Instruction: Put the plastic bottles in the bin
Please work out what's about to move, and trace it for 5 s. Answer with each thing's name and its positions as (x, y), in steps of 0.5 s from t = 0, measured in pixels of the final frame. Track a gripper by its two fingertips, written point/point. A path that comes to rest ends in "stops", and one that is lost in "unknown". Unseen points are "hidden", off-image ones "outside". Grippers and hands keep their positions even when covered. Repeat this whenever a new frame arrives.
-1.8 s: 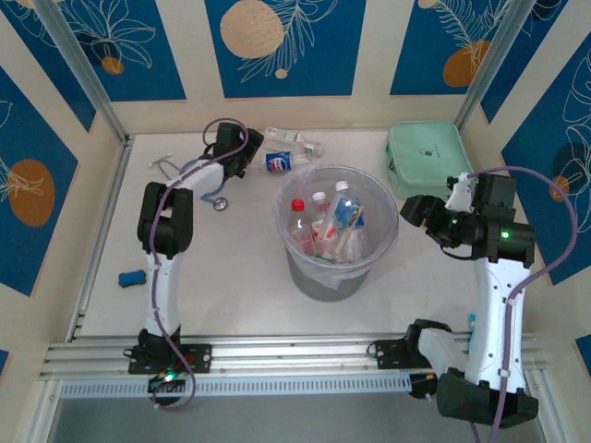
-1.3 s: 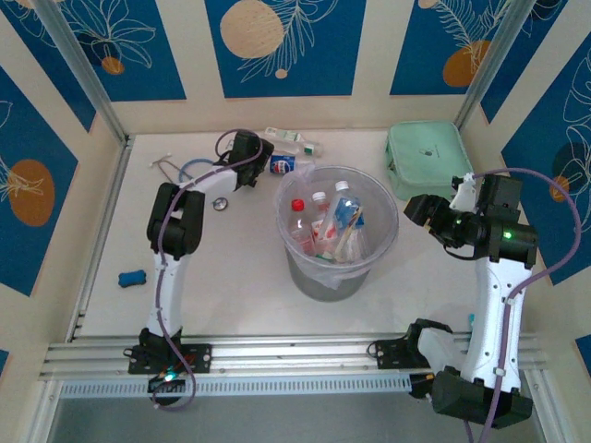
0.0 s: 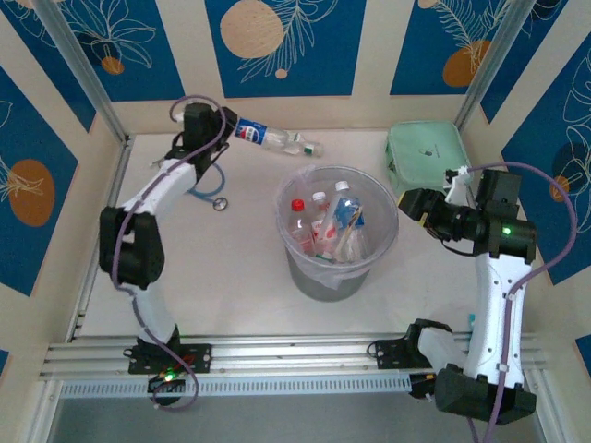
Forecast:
Pepsi bottle with blue cap: (256, 134) (220, 123) (269, 150) (300, 190) (307, 206) (309, 211) (309, 210) (315, 215) (321, 214) stops
robot's left gripper: (224, 128)/(231, 116) (193, 104)/(207, 100) (250, 114)/(263, 118) (300, 165)/(311, 172) (314, 186)/(324, 194) (310, 181)/(324, 192) (314, 183)/(324, 192) (321, 185)/(333, 195) (320, 169)/(340, 190) (254, 118)/(277, 117) (250, 159)/(264, 136)
robot's right gripper: (399, 203)/(412, 213) (392, 215)/(396, 217) (391, 214)/(394, 216) (387, 209)/(390, 210) (382, 201)/(386, 203) (375, 173)/(387, 176) (361, 217)/(370, 217) (353, 205)/(361, 206) (361, 187)/(376, 189) (376, 170)/(392, 175) (391, 180)/(407, 188)

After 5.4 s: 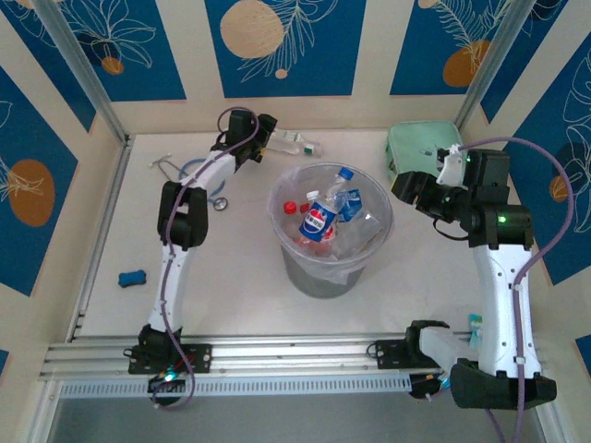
clear bottle with green cap: (292, 142) (292, 142) (289, 139) (272, 122) (256, 105) (242, 91) (259, 106) (297, 139) (308, 159) (304, 171) (301, 183)
robot's left gripper: (265, 148)/(274, 125) (271, 151)/(276, 128) (271, 152)/(272, 134) (269, 146)/(270, 135) (243, 128)/(245, 118) (209, 76)/(217, 69) (250, 82)/(256, 83) (294, 112)/(297, 116) (303, 122)/(306, 127) (268, 126)/(282, 133) (263, 165)/(281, 167)
robot's right gripper: (395, 184)/(411, 193) (405, 187)/(420, 196) (410, 189)/(425, 198) (410, 191)/(425, 200) (410, 190)/(424, 199) (396, 164)/(408, 169) (323, 147)/(336, 130) (314, 136)/(322, 110) (313, 135)/(318, 123) (326, 158)/(335, 148) (309, 162)/(324, 160)

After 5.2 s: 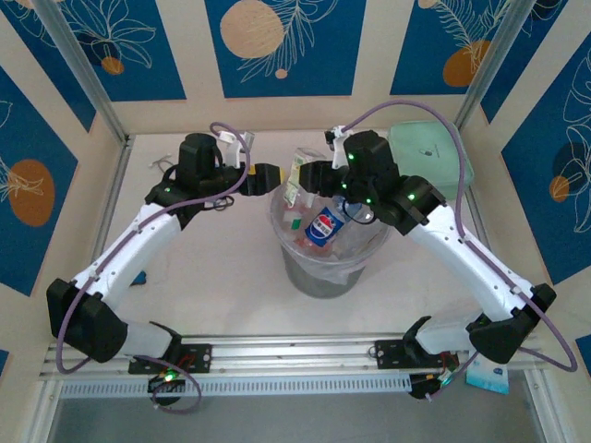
Pepsi bottle with blue cap: (330, 221) (332, 220) (331, 219) (331, 217) (331, 216) (323, 210) (301, 196) (279, 183) (274, 180) stops
clear bottle with green cap: (299, 187) (309, 201) (307, 204) (307, 205) (307, 205) (297, 202) (274, 193) (250, 184) (246, 182) stops
grey bin with plastic liner: (330, 228) (330, 228) (330, 228) (330, 228) (330, 228) (320, 223) (297, 211) (273, 199) (269, 197) stops
clear bottle with red cap: (295, 231) (295, 231) (295, 231) (295, 231) (295, 231) (286, 228) (266, 220) (245, 213) stops
white-capped bottle with blue label: (349, 213) (349, 213) (349, 213) (348, 213) (348, 213) (337, 208) (310, 196) (283, 184) (278, 182) stops
robot's left gripper: (266, 172)/(283, 174) (265, 172)/(283, 175) (269, 180)/(286, 184) (267, 177)/(288, 181) (227, 145)/(253, 145) (184, 168)/(211, 159) (153, 208)/(182, 194) (145, 228)/(177, 214) (150, 226)/(182, 217) (164, 211)/(196, 208) (169, 208)/(201, 207)
robot's right gripper: (304, 170)/(319, 169) (320, 151)/(351, 145) (311, 167)/(323, 164) (338, 157)/(364, 155) (366, 232)/(401, 236) (338, 227)/(369, 233) (294, 186)/(322, 193) (353, 169)/(384, 177) (375, 214)/(407, 215) (380, 206)/(411, 208) (382, 204)/(412, 207)

